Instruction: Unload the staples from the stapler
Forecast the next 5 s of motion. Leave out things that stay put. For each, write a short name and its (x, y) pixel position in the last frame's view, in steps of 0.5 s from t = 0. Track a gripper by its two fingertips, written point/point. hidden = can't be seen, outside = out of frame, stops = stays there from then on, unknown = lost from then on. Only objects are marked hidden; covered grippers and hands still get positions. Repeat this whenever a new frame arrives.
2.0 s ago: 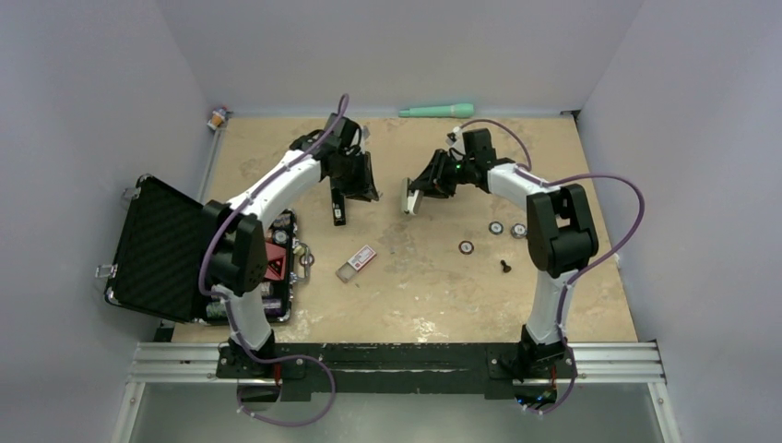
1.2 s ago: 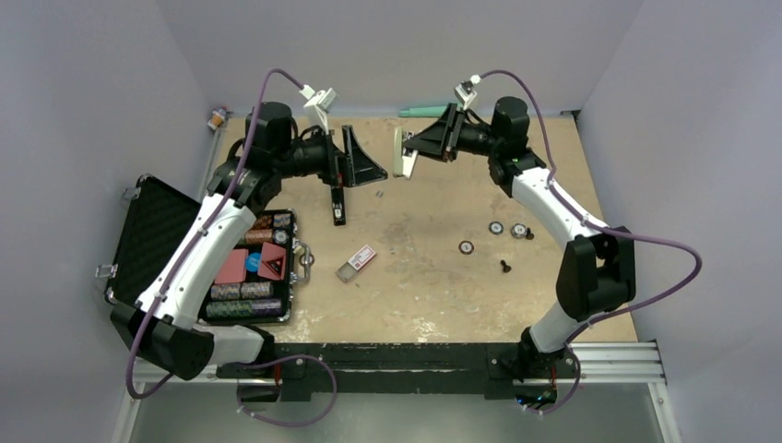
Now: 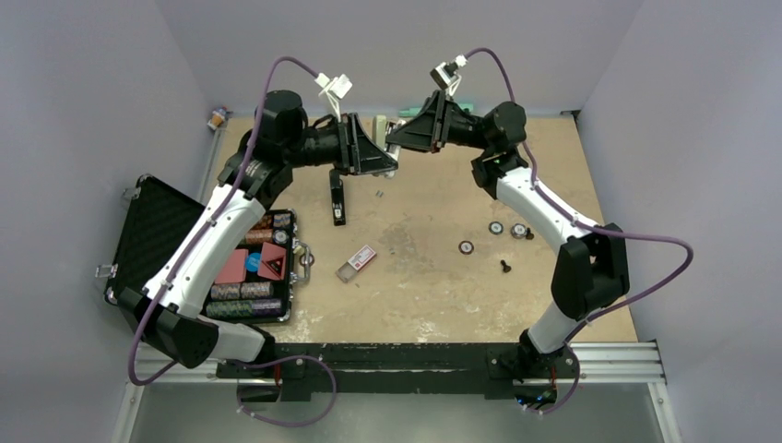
pale green stapler: (385, 144) (375, 154) (364, 159) (365, 171) (362, 183) (359, 193) stops
robot's left gripper: (391, 162)/(396, 162) (376, 170)/(384, 170) (361, 173)/(371, 172) (363, 181)/(373, 179) (361, 198)/(371, 197) (355, 208)/(365, 207) (352, 208)/(361, 207) (336, 211)/(360, 208) (337, 190)/(362, 186) (331, 242)/(361, 248) (340, 253)/(368, 263)
robot's right gripper: (385, 138)/(382, 140) (396, 134)/(403, 148) (409, 151)/(424, 166) (420, 164)/(438, 176) (427, 175)/(448, 186) (434, 176)/(458, 186) (432, 179)/(455, 189) (433, 178)/(456, 187) (436, 185)/(459, 194) (437, 196)/(460, 203) (437, 200)/(460, 206)

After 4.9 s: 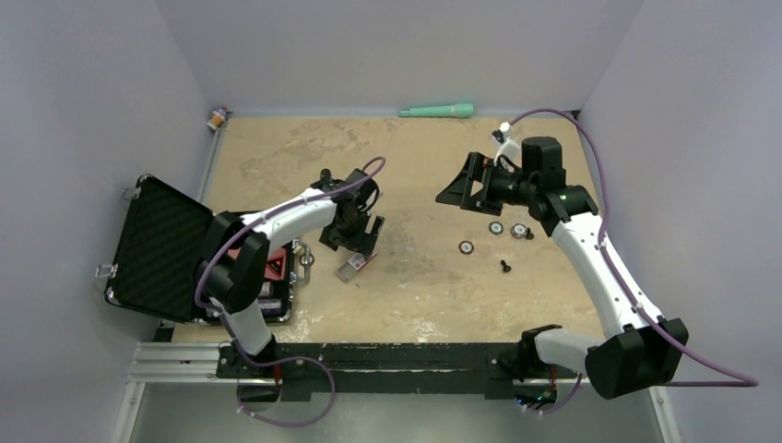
red and white staple box: (357, 263) (357, 263) (356, 264) (383, 266) (396, 273) stops
robot's left gripper: (338, 250)/(367, 259) (346, 257)/(367, 267) (351, 258)/(362, 264) (379, 258)/(389, 267) (400, 268)/(407, 280) (396, 255)/(409, 281) (347, 227)/(372, 247) (283, 244)/(315, 250) (257, 251)/(289, 246) stops
robot's right gripper: (438, 198)/(460, 205) (437, 204)/(459, 210) (437, 204)/(459, 211) (439, 189)/(462, 196) (447, 175)/(470, 183) (455, 156)/(481, 165) (457, 156)/(484, 167) (405, 175)/(432, 187) (382, 175)/(404, 187) (378, 187)/(390, 192) (383, 188)/(389, 191)

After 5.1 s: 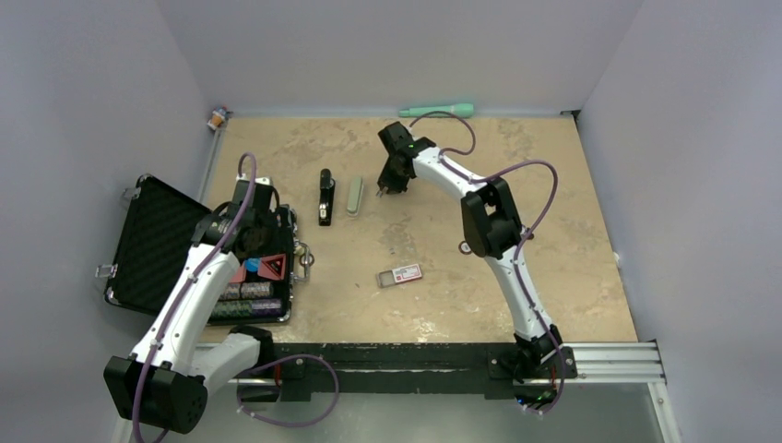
small silver staple strip: (379, 193) (379, 193) (379, 193) (380, 182) (382, 170) (394, 181) (392, 227) (381, 284) (381, 276) stops
robot's right gripper: (382, 190)/(388, 192) (381, 191)/(385, 192) (381, 193)/(382, 194) (382, 193)/(382, 193) (385, 165)/(385, 165) (406, 182)/(406, 182) (396, 223)/(397, 223) (386, 281)/(386, 281) (385, 275)/(385, 275) stops

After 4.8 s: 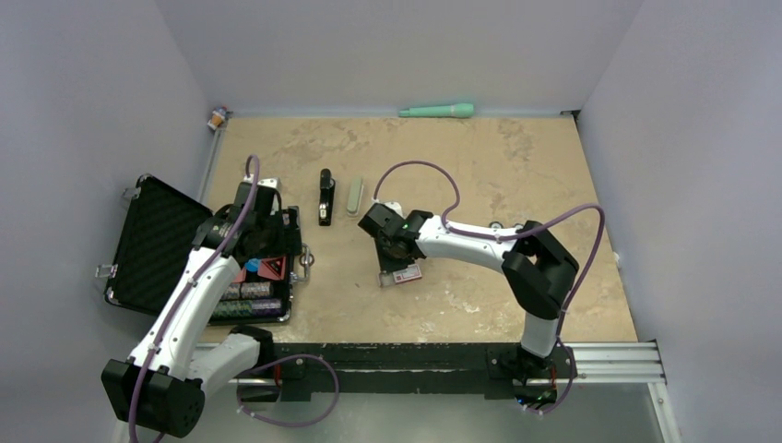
robot's right gripper: (389, 269)/(389, 269) (393, 274)/(393, 274) (394, 276)/(396, 276) (388, 268)/(393, 267) (383, 230)/(400, 228) (386, 244)/(400, 240) (390, 246)/(399, 242) (387, 251)/(395, 248) stops

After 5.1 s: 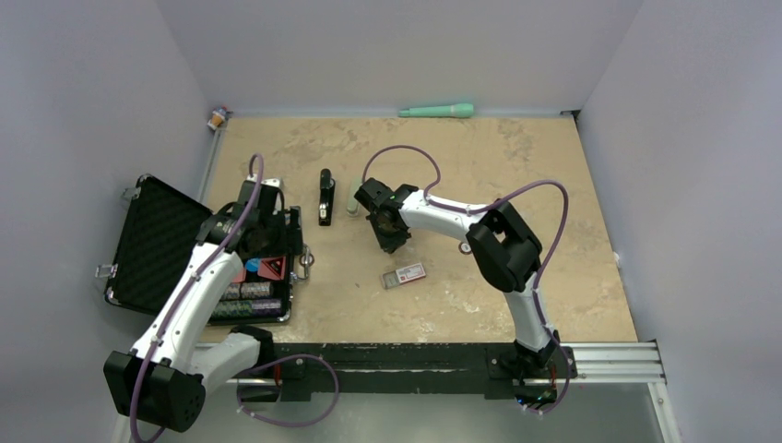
robot's left gripper: (267, 252)/(300, 249) (275, 254)/(308, 255) (274, 252)/(307, 253) (275, 252)/(308, 253) (276, 252)/(309, 253) (277, 252)/(310, 253) (277, 252)/(309, 253) (277, 252)/(309, 253) (295, 264)/(314, 262) (333, 285)/(344, 284) (353, 284)/(360, 283)
robot's right gripper: (391, 250)/(393, 249) (389, 242)/(391, 241) (382, 262)/(384, 262) (386, 275)/(388, 275) (389, 276)/(391, 276) (389, 278)/(394, 276) (384, 274)/(397, 271) (400, 240)/(417, 239) (427, 233)/(440, 233) (435, 249)/(445, 248) (438, 260)/(442, 260)

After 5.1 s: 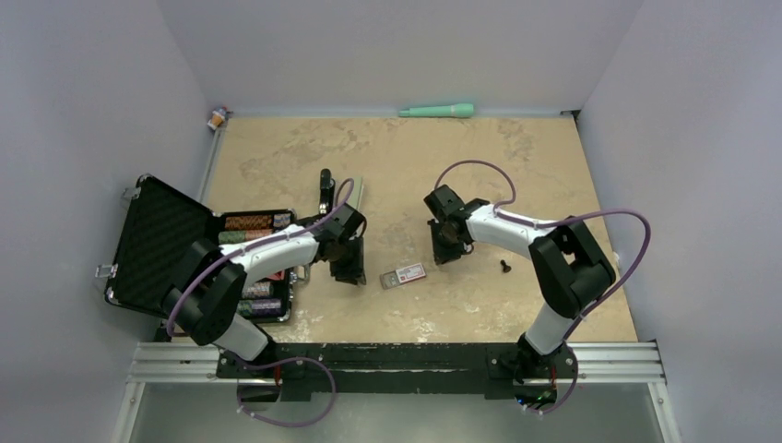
red and white staple box: (404, 275) (402, 276) (400, 277) (398, 277) (396, 278) (395, 278) (399, 271) (409, 253) stops
robot's left gripper: (358, 282)/(365, 282) (368, 284)/(374, 284) (374, 284)/(379, 283) (374, 283)/(379, 283) (375, 283)/(379, 283) (376, 284)/(379, 283) (377, 282)/(380, 281) (399, 249)/(403, 249) (399, 235)/(406, 235) (335, 215)/(366, 220) (281, 242)/(319, 251)
robot's right gripper: (437, 262)/(442, 261) (428, 267)/(432, 267) (418, 271)/(422, 270) (414, 273)/(418, 271) (410, 274)/(413, 273) (407, 274)/(411, 273) (408, 272)/(412, 271) (428, 234)/(433, 233) (435, 199)/(451, 199) (440, 170)/(470, 168) (482, 171)/(513, 167)

